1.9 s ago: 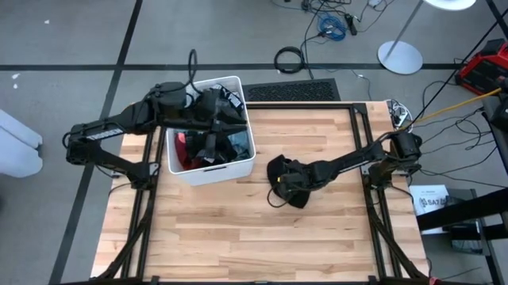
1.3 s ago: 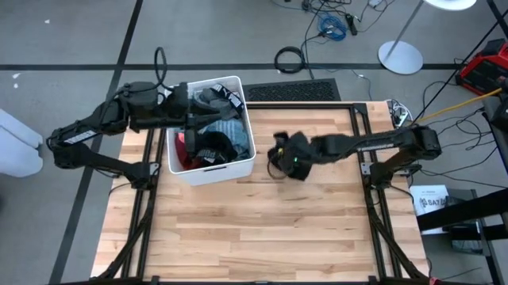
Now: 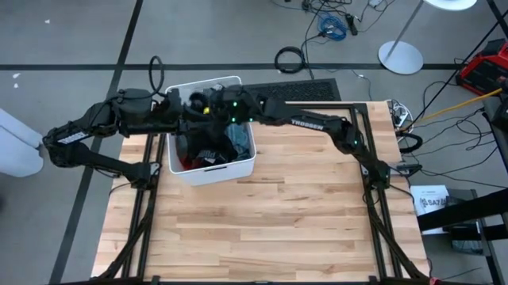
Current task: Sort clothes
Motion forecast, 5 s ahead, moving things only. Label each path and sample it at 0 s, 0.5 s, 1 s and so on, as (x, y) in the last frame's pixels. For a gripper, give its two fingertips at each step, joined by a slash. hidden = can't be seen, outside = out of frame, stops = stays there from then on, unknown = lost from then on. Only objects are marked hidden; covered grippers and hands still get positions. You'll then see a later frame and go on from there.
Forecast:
black underwear: (210, 140) (211, 142) (211, 140) (209, 137) (209, 135) (209, 133) (209, 133) (210, 140) (227, 166) (241, 181) (241, 181)
white plastic bin: (210, 131) (210, 131) (211, 131) (211, 131) (211, 131) (210, 131) (210, 131) (210, 139) (226, 161) (245, 175) (245, 175)
robot's left gripper: (210, 117)/(211, 123) (210, 114)/(211, 120) (206, 110)/(207, 116) (189, 98)/(192, 102) (191, 88)/(195, 92) (198, 82)/(201, 86) (196, 81)/(199, 85) (191, 100)/(193, 103) (199, 121)/(202, 122) (211, 121)/(214, 124) (210, 115)/(213, 119)
robot's right gripper: (203, 116)/(203, 116) (216, 130)/(216, 129) (210, 127)/(212, 122) (211, 117)/(216, 105) (236, 143)/(238, 130) (243, 164)/(244, 149) (251, 171)/(252, 155) (257, 169)/(258, 154) (266, 159)/(268, 143) (296, 155)/(302, 140) (311, 205)/(313, 200)

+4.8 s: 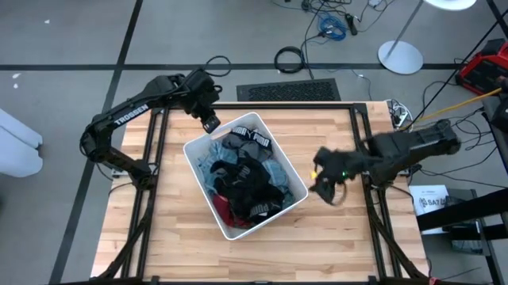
black underwear: (241, 181) (241, 181) (245, 178) (255, 168) (265, 159) (271, 154) stops
white plastic bin: (245, 175) (245, 175) (248, 172) (255, 164) (261, 156) stops
robot's left gripper: (214, 117)/(216, 120) (209, 115)/(210, 116) (206, 128)/(206, 129) (206, 140)/(206, 141) (213, 142)/(213, 142) (208, 137)/(208, 137) (210, 135)/(210, 135) (211, 128)/(211, 128) (212, 136)/(212, 136) (206, 114)/(207, 114) (179, 104)/(179, 105)
robot's right gripper: (311, 188)/(317, 178) (310, 217)/(310, 217) (297, 203)/(297, 203) (295, 170)/(295, 170) (307, 129)/(307, 129) (311, 126)/(311, 126) (319, 150)/(319, 150) (311, 161)/(311, 161) (315, 160)/(315, 160) (325, 148)/(325, 148) (350, 127)/(350, 127)

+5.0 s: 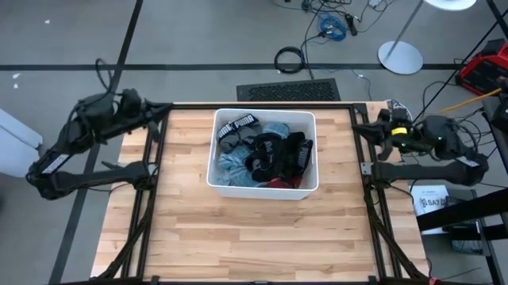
robot's left gripper: (179, 104)/(179, 105) (180, 121)/(180, 121) (183, 126)/(183, 126) (185, 130)/(185, 131) (194, 134)/(194, 135) (198, 142)/(198, 143) stops
robot's right gripper: (350, 127)/(350, 127) (337, 144)/(337, 144) (327, 151)/(327, 151) (325, 154)/(325, 154) (324, 156)/(324, 156) (319, 161)/(319, 161) stops

